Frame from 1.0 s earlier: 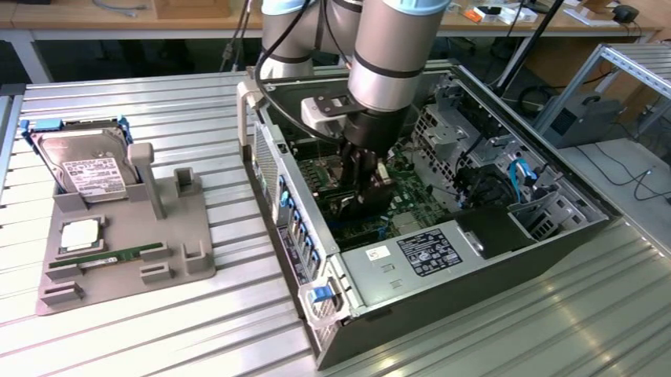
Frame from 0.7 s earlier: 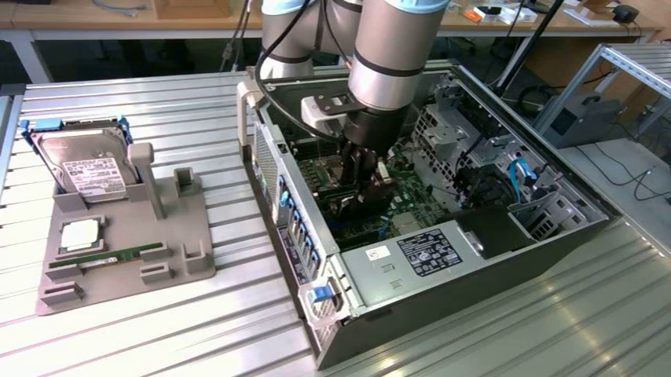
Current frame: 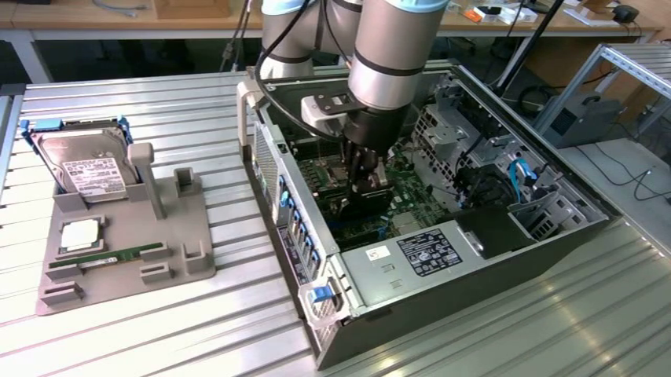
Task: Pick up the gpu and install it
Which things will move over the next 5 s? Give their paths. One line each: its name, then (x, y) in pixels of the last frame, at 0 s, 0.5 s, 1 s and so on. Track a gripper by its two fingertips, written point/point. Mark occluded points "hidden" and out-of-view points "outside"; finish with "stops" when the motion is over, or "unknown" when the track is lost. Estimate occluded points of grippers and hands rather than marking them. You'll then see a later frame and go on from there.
gripper: (411, 188)/(414, 194) (431, 188)/(431, 189) (448, 184)/(448, 184) (462, 179)/(462, 180) (462, 179)/(463, 180) (460, 180)/(460, 180) (435, 183)/(435, 184) (411, 190)/(411, 190) (402, 194)/(402, 194) stops

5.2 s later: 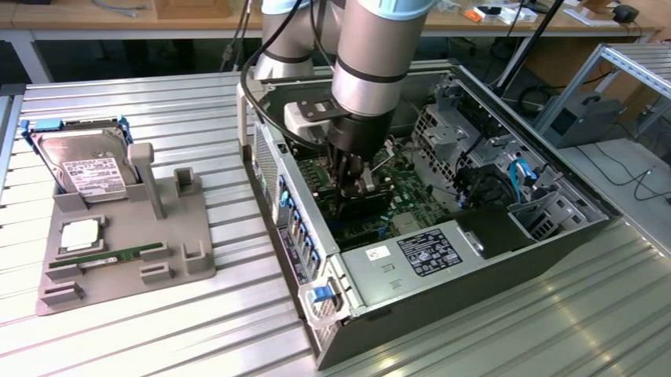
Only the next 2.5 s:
gripper: (399, 196)/(399, 196) (399, 197)/(400, 197) (413, 189)/(413, 190) (433, 186)/(434, 187) (457, 183)/(457, 183) (466, 181)/(466, 182)

